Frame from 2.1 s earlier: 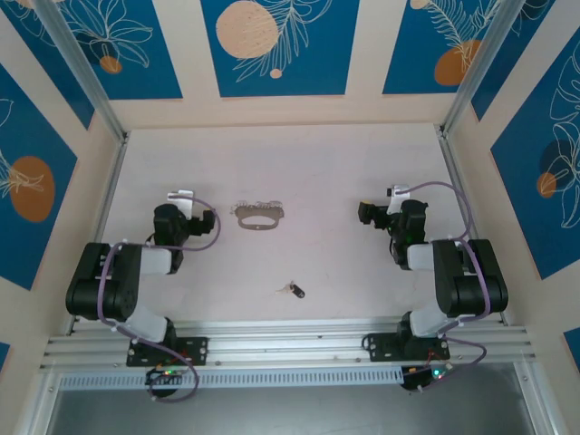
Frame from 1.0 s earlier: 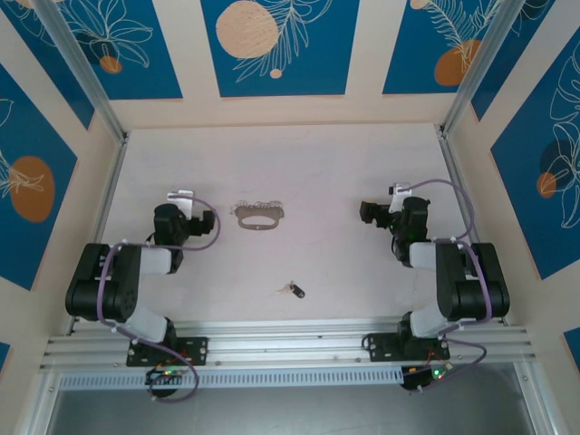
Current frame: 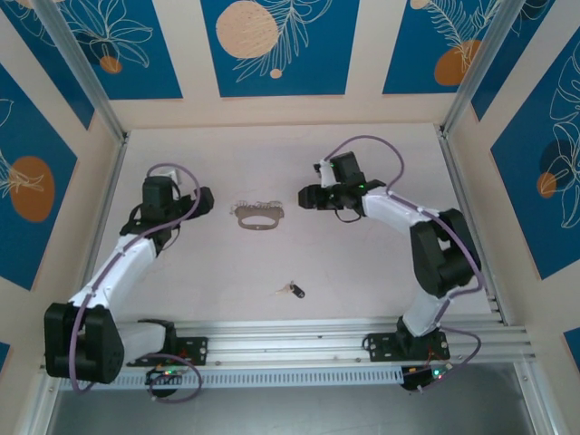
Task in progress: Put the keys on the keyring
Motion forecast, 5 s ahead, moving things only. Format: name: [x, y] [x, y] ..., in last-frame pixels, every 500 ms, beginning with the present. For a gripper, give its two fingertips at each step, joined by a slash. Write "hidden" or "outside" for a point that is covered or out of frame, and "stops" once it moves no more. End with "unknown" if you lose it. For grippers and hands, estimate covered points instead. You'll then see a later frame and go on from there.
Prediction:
metal key holder with rings: [258, 215] [258, 215] [258, 215] [258, 214] [260, 213] [266, 219] [273, 229] stops
robot's left gripper: [176, 204]/[206, 195] [211, 212]/[240, 205] [216, 210]/[244, 203] [217, 209]/[245, 202] [218, 208]/[245, 200] [219, 206]/[247, 198] [221, 212]/[249, 204] stops
robot's right gripper: [301, 199]/[313, 199] [284, 216]/[291, 216] [278, 214]/[287, 212] [278, 213]/[284, 212] [281, 212]/[281, 212] [288, 225]/[288, 225] [292, 237]/[299, 237] [282, 246]/[292, 248] [280, 250]/[289, 253] [286, 244]/[295, 247] [287, 243]/[293, 245]

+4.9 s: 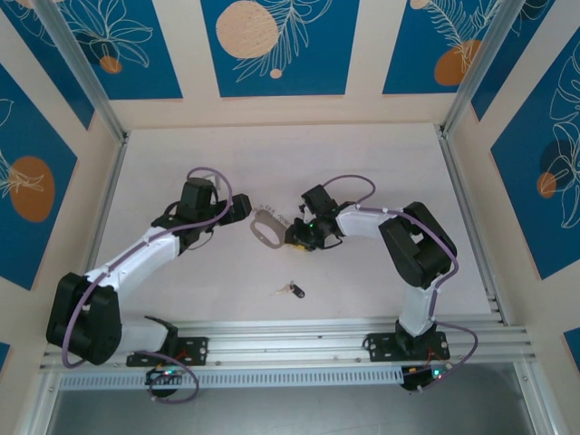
metal key holder with rings: [272, 227] [271, 227] [275, 229] [287, 222] [304, 205] [320, 192] [303, 179] [297, 182] [299, 185] stops
robot's left gripper: [218, 212]/[246, 204] [218, 212]/[246, 204] [218, 212]/[246, 204] [219, 206]/[247, 198] [228, 183]/[253, 179] [240, 152]/[263, 145] [252, 143]/[273, 143] [281, 151]/[289, 157] [289, 153]/[294, 158] [294, 161]/[299, 165] [300, 162]/[303, 165]
robot's right gripper: [287, 243]/[294, 246] [289, 244]/[292, 245] [294, 243]/[294, 243] [299, 214]/[299, 214] [305, 189]/[305, 189] [311, 165]/[311, 165] [308, 155]/[308, 155] [305, 160]/[305, 160] [302, 163]/[302, 163] stops

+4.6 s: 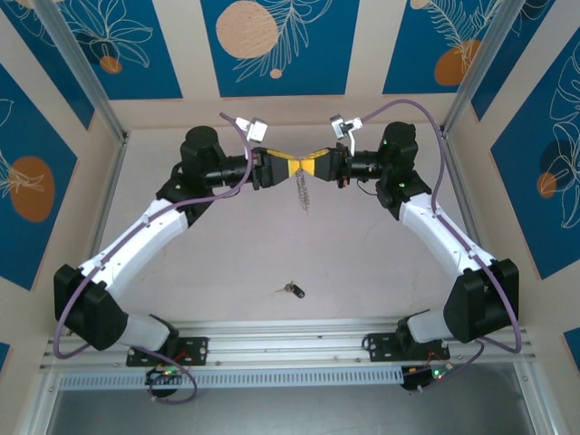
robot's left gripper: [295, 161]/[299, 165] [301, 162]/[303, 164] [302, 162]/[302, 162] [302, 161]/[302, 161] [301, 163]/[301, 163] [301, 164]/[301, 164] [302, 164]/[302, 164] [302, 163]/[302, 163] [295, 163]/[304, 170] [289, 157]/[299, 171] [296, 165]/[304, 177]
robot's right gripper: [301, 164]/[301, 164] [300, 165]/[300, 165] [301, 164]/[301, 164] [302, 164]/[303, 161] [310, 165]/[311, 159] [313, 166]/[313, 162] [306, 167]/[306, 165] [306, 165]/[306, 165] [311, 167]/[311, 167] [314, 175]/[314, 175] [314, 173]/[314, 173]

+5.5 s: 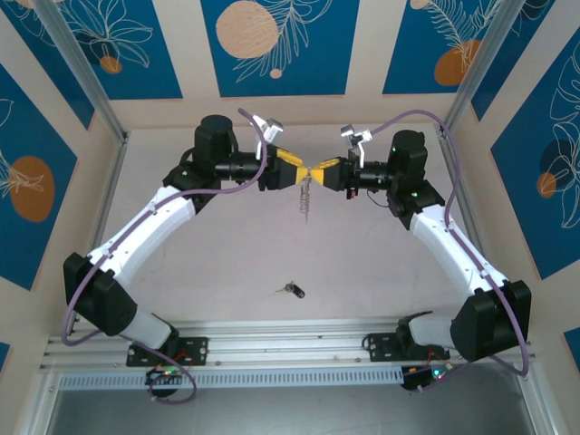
metal key holder with rings: [305, 195] [302, 196] [303, 196] [307, 196] [307, 196] [301, 194] [301, 190] [300, 193] [299, 187] [299, 180] [298, 182]
robot's left gripper: [301, 164]/[306, 171] [303, 166]/[306, 171] [303, 170]/[306, 175] [305, 170]/[307, 173] [306, 172]/[306, 172] [304, 174]/[304, 174] [301, 169]/[301, 169] [300, 168]/[300, 168] [304, 165]/[304, 165] [302, 157]/[302, 157] [298, 158]/[298, 158]
robot's right gripper: [311, 172]/[311, 172] [311, 172]/[311, 172] [311, 172]/[311, 172] [309, 173]/[309, 173] [309, 171]/[309, 171] [326, 161]/[331, 153] [337, 172]/[352, 171] [336, 193]/[351, 195] [332, 197]/[348, 201] [312, 234]/[327, 236] [300, 277]/[310, 277]

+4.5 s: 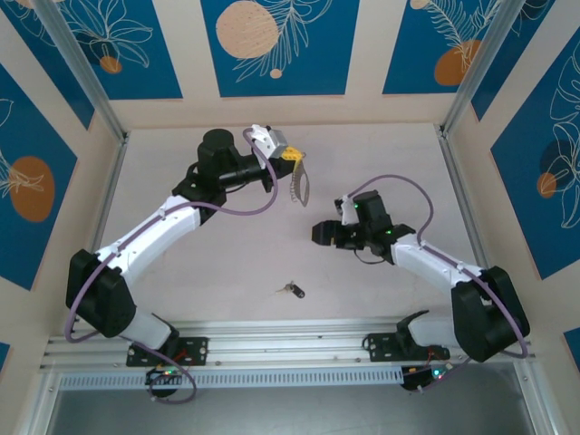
key with black tag: [293, 289] [292, 290] [291, 290] [290, 291] [290, 291] [290, 291] [289, 292] [306, 264] [328, 230] [335, 198] [325, 178]
robot's right gripper: [312, 235]/[326, 237] [299, 277]/[310, 278] [288, 282]/[298, 282] [285, 283]/[295, 282] [281, 282]/[289, 280] [282, 283]/[288, 281] [284, 284]/[288, 284] [295, 275]/[295, 275] [334, 218]/[334, 218] [341, 185]/[341, 185] [324, 163]/[324, 163]

